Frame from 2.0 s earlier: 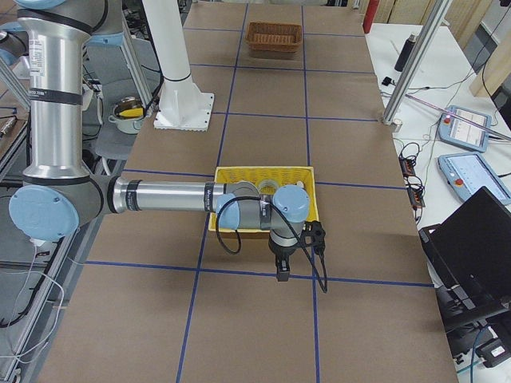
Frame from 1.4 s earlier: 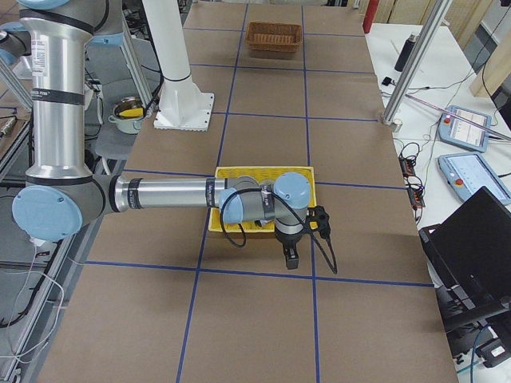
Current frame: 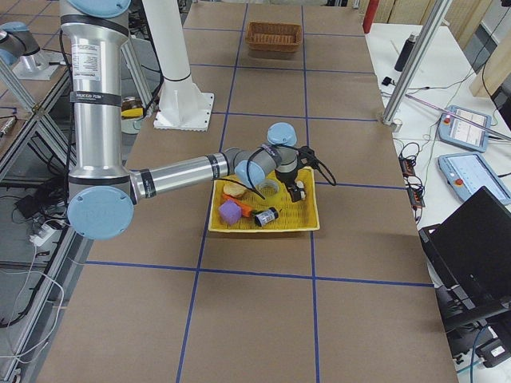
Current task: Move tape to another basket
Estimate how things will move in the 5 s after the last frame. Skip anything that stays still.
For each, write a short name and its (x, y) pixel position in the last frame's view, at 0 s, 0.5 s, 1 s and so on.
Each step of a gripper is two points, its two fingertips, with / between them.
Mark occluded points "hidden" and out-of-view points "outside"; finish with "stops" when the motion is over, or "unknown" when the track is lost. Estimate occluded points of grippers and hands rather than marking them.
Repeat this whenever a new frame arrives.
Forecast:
yellow tape roll: (268, 188) (268, 188) (268, 188) (268, 188) (271, 184) (280, 170) (294, 151) (295, 125) (294, 99) (292, 77) (288, 65)
robot's left gripper: outside outside outside outside outside outside outside outside outside (305, 11)/(297, 10) (298, 22)/(290, 20)
robot's right gripper: (284, 182)/(295, 200) (275, 189)/(286, 205) (269, 190)/(279, 204) (271, 196)/(276, 203) (274, 192)/(277, 195) (284, 178)/(287, 183) (300, 152)/(303, 157) (307, 124)/(309, 128) (302, 102)/(304, 106) (292, 80)/(294, 84) (285, 68)/(287, 71)

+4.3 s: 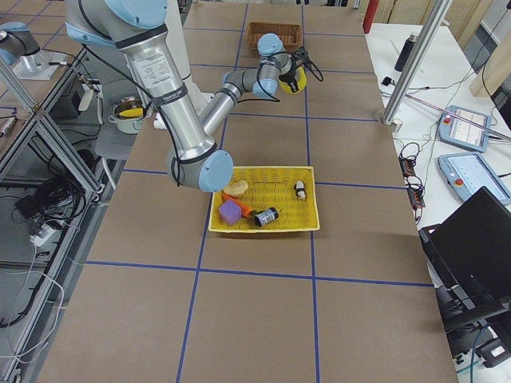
yellow tape roll: (293, 81) (289, 69) (285, 57) (282, 49) (282, 45) stops
robot's left gripper: (307, 6)/(299, 6) (300, 21)/(291, 18) (296, 26)/(287, 23) (293, 30)/(283, 27) (291, 32)/(281, 29) (289, 34)/(280, 31) (288, 35)/(279, 32) (287, 37)/(279, 34) (285, 38)/(280, 35) stops
robot's right gripper: (296, 87)/(297, 90) (286, 70)/(288, 74) (283, 62)/(284, 65) (281, 54)/(282, 57) (281, 50)/(283, 54) (281, 49)/(283, 53) (281, 48)/(283, 52) (282, 46)/(284, 51) (278, 41)/(284, 58) (276, 45)/(283, 62) (279, 57)/(285, 74)

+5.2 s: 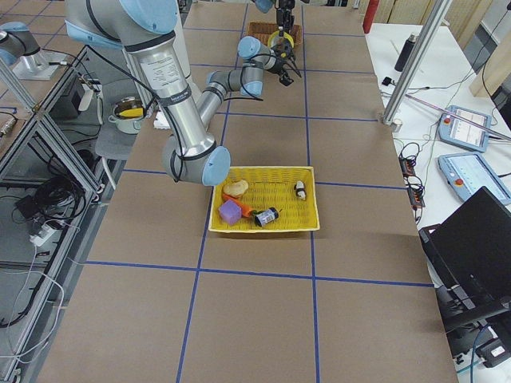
yellow tape roll: (280, 43) (284, 33) (288, 23) (290, 15) (288, 17) (285, 19) (284, 21) (285, 23) stops
robot's left gripper: (286, 40)/(281, 38) (289, 35)/(285, 34) (294, 20)/(291, 20) (293, 12)/(292, 10) (286, 17)/(286, 16) (286, 18)/(285, 16) (288, 17)/(286, 15) (300, 8)/(296, 8) outside/(307, 1) outside outside
robot's right gripper: (288, 65)/(294, 83) (315, 96)/(319, 112) (327, 131)/(335, 148) (327, 168)/(338, 187) (316, 197)/(329, 218) (314, 200)/(327, 221) stops

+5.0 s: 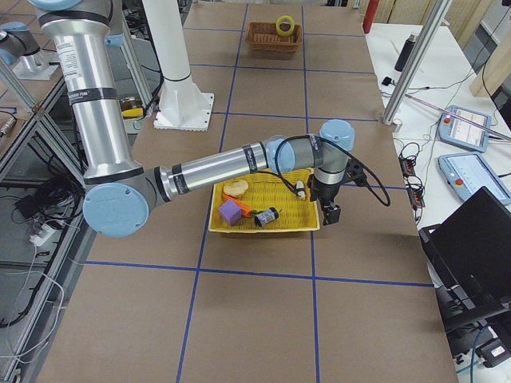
robot's right gripper: (313, 201)/(326, 223) (311, 205)/(323, 228) (309, 212)/(320, 235) (300, 224)/(309, 249) (289, 237)/(296, 264) (284, 241)/(289, 268) stops

